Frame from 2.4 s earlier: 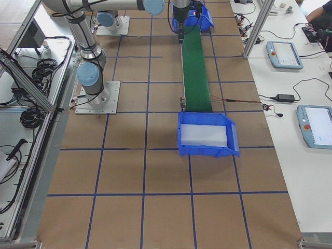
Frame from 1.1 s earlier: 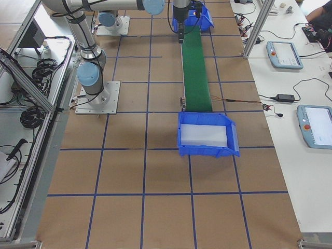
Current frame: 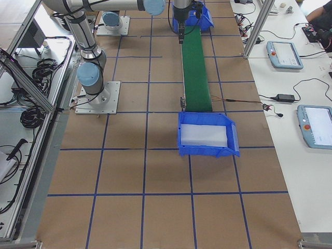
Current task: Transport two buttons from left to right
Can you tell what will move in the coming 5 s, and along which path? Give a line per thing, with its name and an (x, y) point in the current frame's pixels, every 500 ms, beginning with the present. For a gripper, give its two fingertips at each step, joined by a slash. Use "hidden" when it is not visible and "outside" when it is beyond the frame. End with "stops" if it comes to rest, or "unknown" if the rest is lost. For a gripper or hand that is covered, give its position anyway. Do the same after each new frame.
robot's left gripper: (188, 7)/(188, 13) (186, 13)/(186, 19) (185, 16)/(185, 21) (185, 15)/(185, 20) (185, 16)/(185, 20) (185, 16)/(185, 18) (187, 10)/(187, 12) (191, 5)/(191, 8) (194, 16)/(195, 19) (196, 25)/(196, 28) (194, 28)/(195, 31)

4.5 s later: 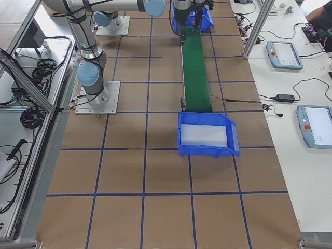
red push button: (195, 26) (194, 29) (193, 31) (193, 32) (194, 33) (194, 34) (194, 36) (194, 37) (194, 39) stops
robot's left gripper: (196, 25)/(196, 27) (194, 28)/(195, 31) (195, 25)/(195, 31) (196, 11)/(197, 18) (198, 3)/(200, 9) (199, 6)/(201, 12) (196, 11)/(199, 17) (195, 14)/(198, 19) (195, 15)/(196, 18) (195, 12)/(196, 14) (194, 4)/(195, 6)
robot's right gripper: (181, 34)/(182, 45) (181, 33)/(182, 43) (181, 32)/(183, 43) (181, 32)/(183, 43) (181, 33)/(183, 44) (181, 34)/(183, 44) (181, 34)/(183, 45) (182, 34)/(183, 45) (179, 35)/(180, 46) (176, 40)/(180, 51) (175, 47)/(185, 56)

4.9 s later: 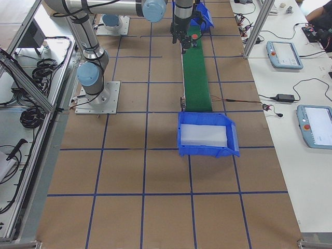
yellow push button: hidden hidden hidden (192, 29) (192, 30) (192, 31) (193, 32) (193, 34) (193, 35) stops
robot's left gripper: (194, 5)/(195, 8) (193, 5)/(194, 7) (193, 20)/(194, 23) (192, 29)/(193, 32) (193, 28)/(194, 31) (193, 26)/(195, 32) (195, 15)/(197, 22) outside/(191, 3) outside outside outside
robot's right gripper: (175, 44)/(183, 54) (176, 56)/(189, 63) (183, 73)/(198, 77) (188, 82)/(203, 86) (189, 84)/(204, 87) stops

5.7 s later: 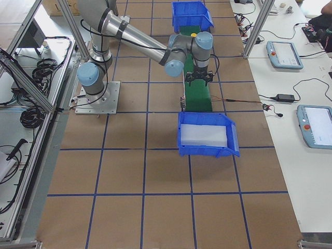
red push button: hidden hidden hidden hidden (197, 60) (197, 62) (197, 64) (197, 65) (197, 66) (198, 68) (198, 69)

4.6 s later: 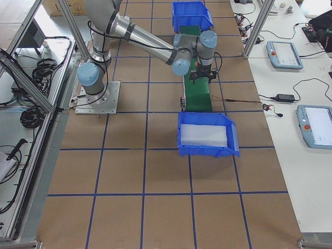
red push button: (198, 68) (198, 70) (198, 72) (198, 74) (199, 75) (199, 77) (199, 78) (199, 80) (200, 81) (200, 83) (200, 84)

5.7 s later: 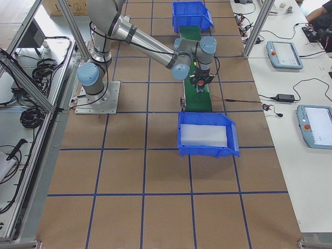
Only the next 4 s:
red push button: (200, 86) (202, 96) (204, 106) (201, 125) (201, 133) (201, 138) (203, 140) (207, 141) (208, 140)
yellow push button: (197, 67) hidden hidden (198, 72) (198, 74) (198, 75) (198, 77) (198, 79) (199, 80)
robot's right gripper: (195, 87)/(203, 87) (200, 88)/(205, 87) (204, 97)/(210, 97) (198, 127)/(205, 126) (197, 138)/(203, 137) (197, 140)/(204, 140) (198, 141)/(205, 141) (195, 140)/(210, 139) (201, 130)/(219, 128)

